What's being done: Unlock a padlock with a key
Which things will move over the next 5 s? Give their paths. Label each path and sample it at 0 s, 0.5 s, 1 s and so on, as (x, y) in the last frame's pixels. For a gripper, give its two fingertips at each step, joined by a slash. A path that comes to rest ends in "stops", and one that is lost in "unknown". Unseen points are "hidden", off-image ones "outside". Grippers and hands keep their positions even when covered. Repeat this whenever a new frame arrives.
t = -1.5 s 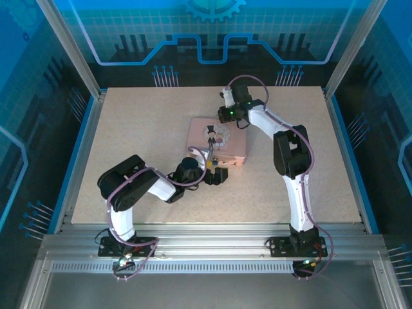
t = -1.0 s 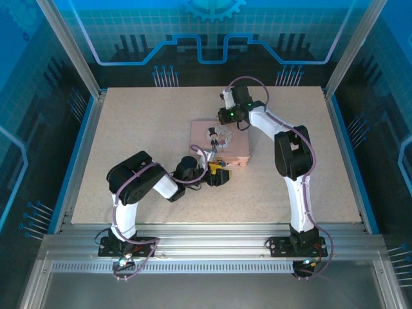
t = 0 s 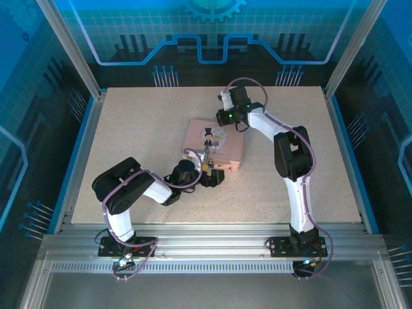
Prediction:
small silver keys: (211, 168) (215, 168) (219, 168) (220, 168) (212, 168) (219, 168) (223, 167) (219, 166) (220, 166) (222, 165) (222, 163)
robot's left gripper: (205, 161)/(222, 167) (211, 162)/(224, 168) (220, 163)/(230, 168) (212, 163)/(224, 166) (206, 162)/(220, 166) (213, 163)/(224, 167) (216, 163)/(227, 166) (212, 160)/(224, 162) (215, 161)/(225, 164) (215, 158)/(224, 161) (216, 157)/(225, 159)
robot's right gripper: (218, 117)/(218, 117) (218, 117)/(218, 117) (218, 117)/(219, 117) (217, 117)/(218, 117) (216, 118)/(217, 118) (217, 117)/(217, 117) (217, 117)/(217, 117) (217, 117)/(217, 117) (217, 117)/(217, 117) (221, 117)/(221, 116) (246, 121)/(246, 121)

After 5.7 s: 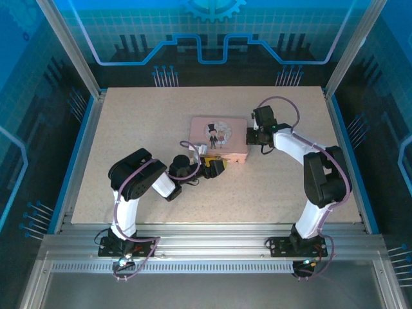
pink tin box: (219, 139) (216, 139) (212, 140) (210, 140) (207, 140) (205, 140) stops
small padlock: (218, 160) (214, 160) (211, 160) (209, 160) (208, 161) (207, 161) (203, 160) (203, 161) stops
small silver keys: (223, 162) (220, 162) (217, 162) (215, 163) (213, 163) (212, 164) (211, 162) (210, 163) (209, 163) (208, 163) (205, 163)
robot's left gripper: (217, 156)/(226, 159) (217, 156)/(225, 157) (212, 157)/(221, 158) (207, 161)/(218, 162) (205, 161)/(214, 163) (206, 162)/(214, 163) (202, 161)/(210, 161) (202, 161)/(211, 161) (202, 160)/(210, 161) (202, 160)/(209, 160) (201, 160)/(205, 160)
robot's right gripper: (252, 135)/(253, 135) (251, 134)/(252, 134) (247, 136)/(247, 136) (241, 138)/(242, 138) (240, 138)/(241, 138) (238, 139)/(239, 139) (237, 140)/(238, 140) stops

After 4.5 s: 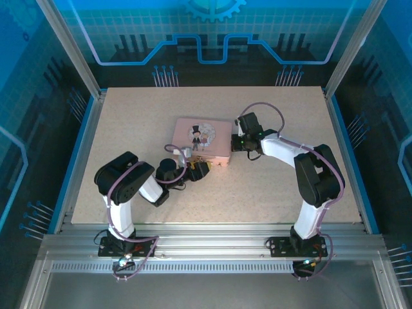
pink tin box: (202, 141) (202, 141) (202, 141) (202, 141) (204, 142) (206, 143) (208, 141) (210, 140) stops
small padlock: (201, 161) (200, 160) (200, 161) (201, 161) (204, 162) (208, 163) (212, 160) (214, 158) (215, 157) stops
small silver keys: (208, 163) (205, 163) (206, 164) (207, 164) (209, 164) (212, 165) (217, 162) (219, 160) (220, 159) stops
robot's left gripper: (202, 160)/(209, 160) (201, 160)/(206, 160) (202, 161)/(203, 161) (201, 161)/(202, 161) (203, 163)/(204, 163) (205, 167)/(206, 166) (212, 158)/(214, 158) (214, 157)/(216, 157) (215, 155)/(217, 154) stops
robot's right gripper: (235, 142)/(236, 142) (235, 142)/(235, 142) (235, 142)/(235, 142) (238, 142)/(238, 143) (246, 148)/(247, 148) (242, 162)/(242, 162) (234, 167)/(234, 167) (228, 167)/(229, 167) (224, 166)/(224, 166) (224, 164)/(224, 164) (223, 162)/(223, 162)

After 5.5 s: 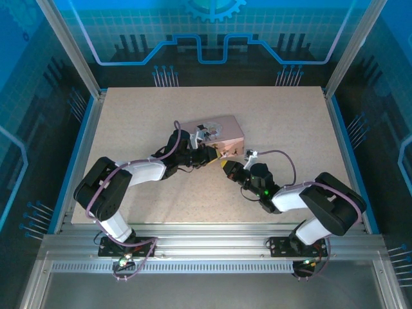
pink tin box: (212, 138) (212, 138) (212, 137) (210, 135) (208, 133) (206, 131) (203, 129) stops
small padlock: (218, 154) (219, 154) (219, 153) (217, 150) (216, 148) (215, 145) stops
small silver keys: (223, 156) (223, 156) (223, 156) (222, 154) (220, 151) (219, 149) (217, 147) stops
robot's left gripper: (218, 152)/(219, 152) (218, 152)/(220, 151) (219, 152)/(220, 151) (218, 150)/(219, 149) (217, 147)/(218, 146) (215, 145)/(216, 144) (212, 143)/(214, 142) stops
robot's right gripper: (224, 161)/(224, 161) (226, 160)/(226, 160) (226, 160)/(226, 160) (225, 157)/(225, 157) (224, 154)/(224, 154) (222, 151)/(222, 152) (219, 150)/(219, 150) stops

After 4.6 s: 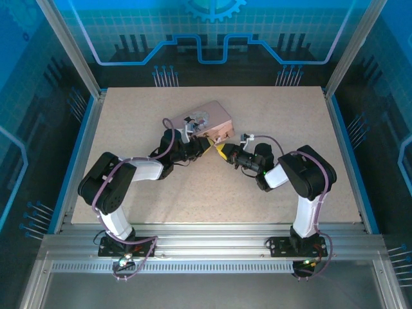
pink tin box: (202, 126) (204, 127) (206, 128) (208, 129) (208, 128) (212, 129) (212, 128) (209, 127) (210, 130) (215, 138) (216, 143)
small padlock: (212, 142) (213, 144) (214, 146) (214, 148) (215, 147) (217, 147) (218, 147) (216, 146) (217, 150) (219, 161) (219, 164)
small silver keys: (215, 145) (216, 148) (217, 151) (218, 153) (217, 151) (220, 152) (220, 152) (218, 151) (220, 155) (222, 167) (221, 170)
robot's left gripper: (212, 141)/(213, 140) (212, 143)/(213, 142) (214, 147)/(214, 147) (215, 148)/(216, 148) (215, 145)/(215, 145) (217, 146)/(218, 146) (218, 146)/(218, 146) (216, 145)/(216, 144) (218, 150)/(218, 150) (219, 159)/(220, 159) (218, 163)/(219, 163)
robot's right gripper: (218, 147)/(218, 147) (218, 148)/(218, 149) (220, 154)/(221, 154) (221, 156)/(221, 156) (217, 154)/(217, 154) (222, 155)/(222, 155) (222, 154)/(222, 154) (219, 149)/(219, 149) (221, 150)/(223, 153) (235, 162)/(238, 163) (228, 173)/(234, 172)

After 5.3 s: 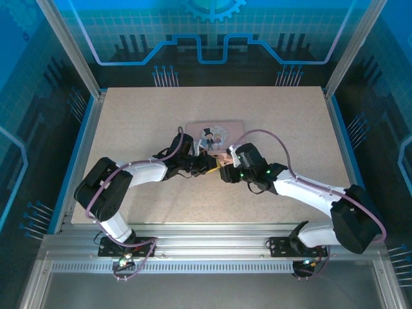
small padlock: (219, 165) (218, 165) (216, 164) (216, 164) (216, 164) (216, 164) (213, 163) stops
robot's left gripper: (218, 163)/(219, 162) (218, 163)/(219, 162) (217, 162)/(218, 161) (216, 162)/(217, 162) (216, 161)/(218, 161) (216, 161)/(217, 161) (211, 167)/(217, 164) (200, 167)/(207, 162) (199, 166)/(206, 161) (209, 162)/(214, 159) (212, 160)/(213, 160)
robot's right gripper: (222, 170)/(229, 167) (216, 169)/(224, 166) (218, 167)/(221, 166) (216, 168)/(220, 167) (217, 168)/(222, 166) (219, 168)/(219, 168) (218, 172)/(218, 172) (217, 172)/(217, 171) stops

